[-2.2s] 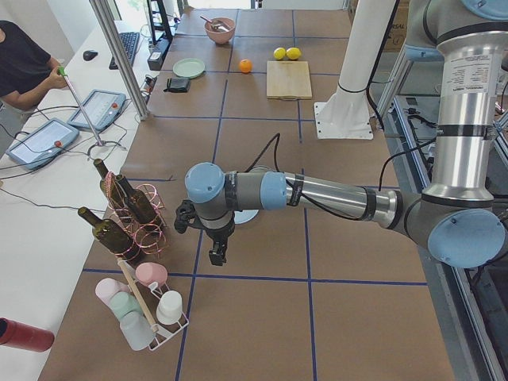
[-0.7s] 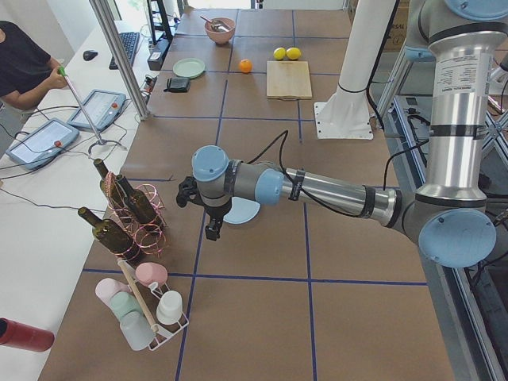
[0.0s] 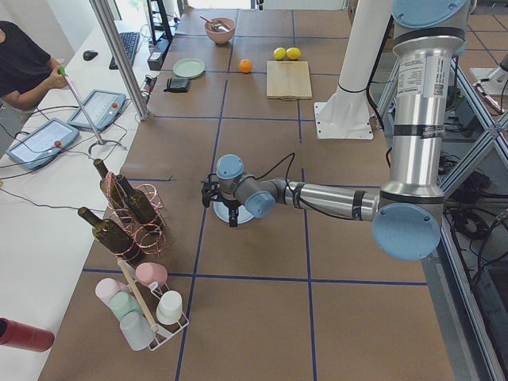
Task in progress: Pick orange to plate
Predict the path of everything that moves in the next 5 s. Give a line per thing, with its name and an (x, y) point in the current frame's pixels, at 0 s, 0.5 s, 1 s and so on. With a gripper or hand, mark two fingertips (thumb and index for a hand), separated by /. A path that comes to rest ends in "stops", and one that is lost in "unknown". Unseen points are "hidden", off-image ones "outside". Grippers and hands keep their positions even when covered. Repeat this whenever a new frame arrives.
light blue plate: (237, 208) (237, 208) (236, 199) (235, 183) (234, 167) (242, 145) (257, 119) stops
left gripper: (231, 226)/(237, 227) (235, 227)/(240, 228) (235, 219)/(240, 219) (232, 201)/(236, 202) (228, 184)/(233, 185) (236, 160)/(240, 161) (249, 132)/(254, 133) (252, 126)/(257, 127) (253, 124)/(258, 125) stops
right gripper: (260, 10)/(262, 10) (260, 10)/(262, 10) (259, 10)/(262, 10) (259, 10)/(262, 10) (259, 10)/(261, 10) (258, 10)/(261, 10) (258, 10)/(261, 10) (255, 22)/(258, 24) (252, 37)/(253, 40) (249, 52)/(249, 56) (246, 60)/(246, 64)

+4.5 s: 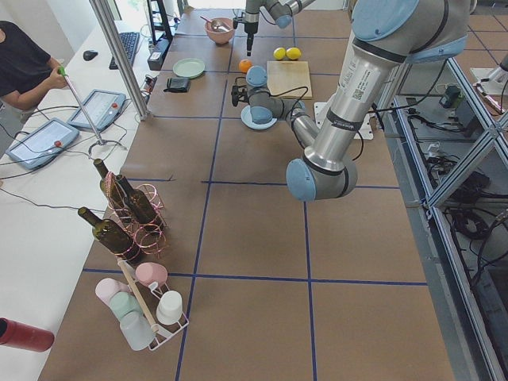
orange: (245, 66) (245, 66) (245, 66) (245, 66) hidden hidden hidden hidden hidden (259, 113) (259, 113)
reacher stick with green handle: (83, 110) (83, 110) (83, 109) (84, 109) (88, 105) (93, 101) (94, 100) (95, 100) (95, 100) (94, 101) (91, 101)
left gripper: (254, 121)/(260, 122) (254, 121)/(260, 122) (254, 122)/(260, 123) (255, 123)/(260, 124) (254, 116)/(259, 117) (250, 116)/(255, 116) (240, 129)/(245, 130) (240, 130)/(245, 131) (239, 133)/(244, 134) (232, 149)/(237, 151) (217, 171)/(223, 173)
right gripper: (248, 52)/(249, 56) (246, 60)/(246, 65) (245, 64)/(245, 69) (246, 64)/(246, 70) (248, 68)/(248, 74) (252, 79)/(252, 85) (259, 98)/(259, 104) (261, 101)/(261, 107) (261, 98)/(261, 103) (252, 57)/(252, 60) (246, 28)/(247, 32)
person's right hand: (61, 72)/(67, 81) (61, 72)/(67, 81) (61, 72)/(67, 81) (60, 72)/(67, 80) (58, 70)/(66, 79) (57, 68)/(66, 78) (57, 68)/(67, 77) (58, 69)/(67, 77) (57, 69)/(67, 78) (52, 68)/(64, 78) (50, 67)/(63, 78)

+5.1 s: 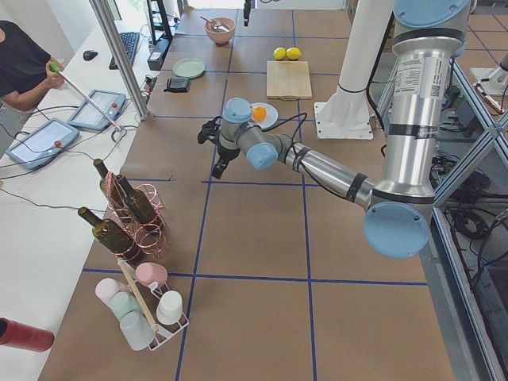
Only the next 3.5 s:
left gripper: (213, 176)/(219, 179) (213, 208)/(219, 210) (213, 239)/(220, 240) (223, 258)/(230, 259) (221, 256)/(229, 258) (218, 255)/(226, 257) (221, 262)/(228, 264) (224, 269)/(231, 271)
right gripper: (245, 24)/(246, 27) (246, 17)/(247, 19) (247, 10)/(249, 11) stops

